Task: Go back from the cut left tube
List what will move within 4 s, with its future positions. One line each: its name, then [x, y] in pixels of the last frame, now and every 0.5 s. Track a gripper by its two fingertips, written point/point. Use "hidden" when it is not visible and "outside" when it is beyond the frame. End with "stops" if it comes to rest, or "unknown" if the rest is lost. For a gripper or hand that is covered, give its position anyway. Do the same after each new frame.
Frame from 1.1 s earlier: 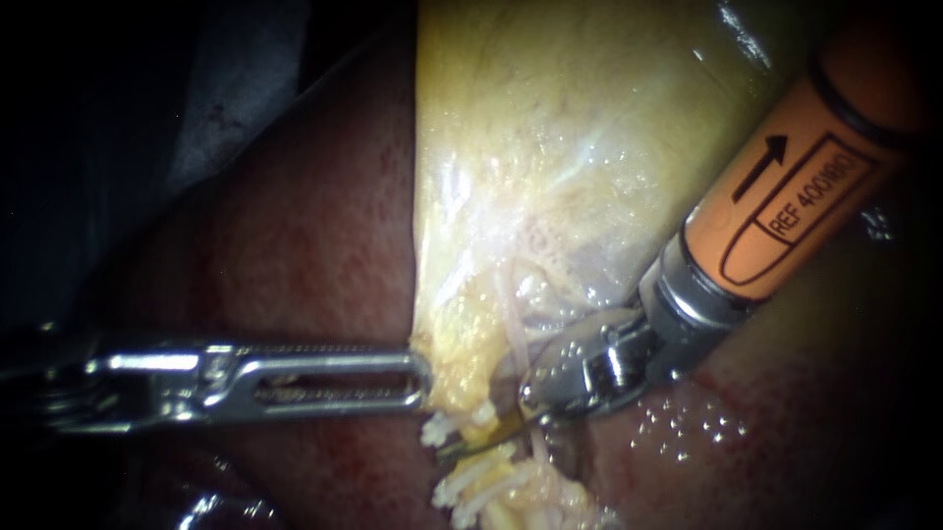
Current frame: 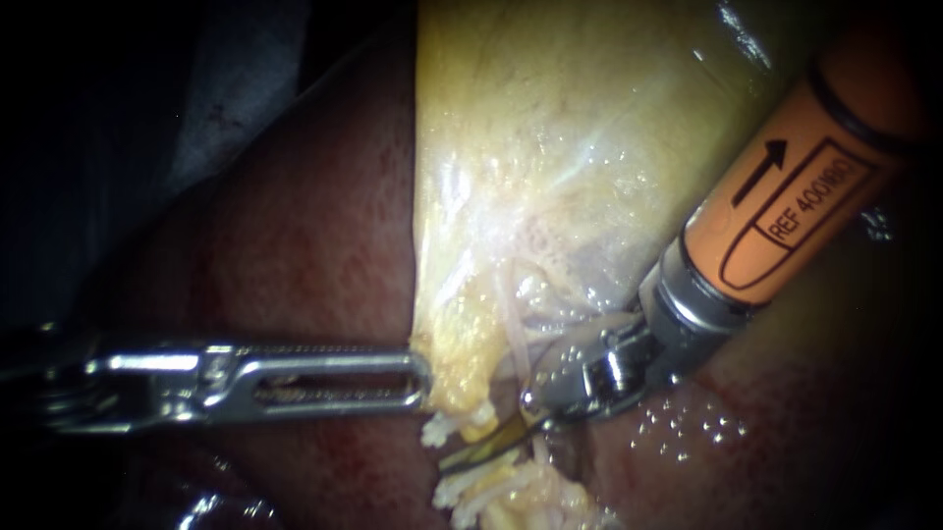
yellow gallbladder with clipped duct: [581, 174] [581, 174] [581, 174] [581, 174] [581, 174] [582, 172] [594, 167] [609, 166] [616, 166]
left gripper: [430, 375]/[427, 386] [428, 375]/[425, 385] [423, 372]/[420, 383] [423, 372]/[420, 383] [423, 372]/[420, 383] [426, 367]/[423, 377] [441, 343]/[438, 354] [472, 327]/[469, 337] [490, 324]/[487, 334]
right gripper (curved scissors): [438, 467]/[441, 473] [443, 470]/[451, 490] [455, 450]/[471, 492] [516, 404]/[541, 462] [586, 311]/[620, 393] [627, 256]/[665, 351] [636, 251]/[676, 346] stops

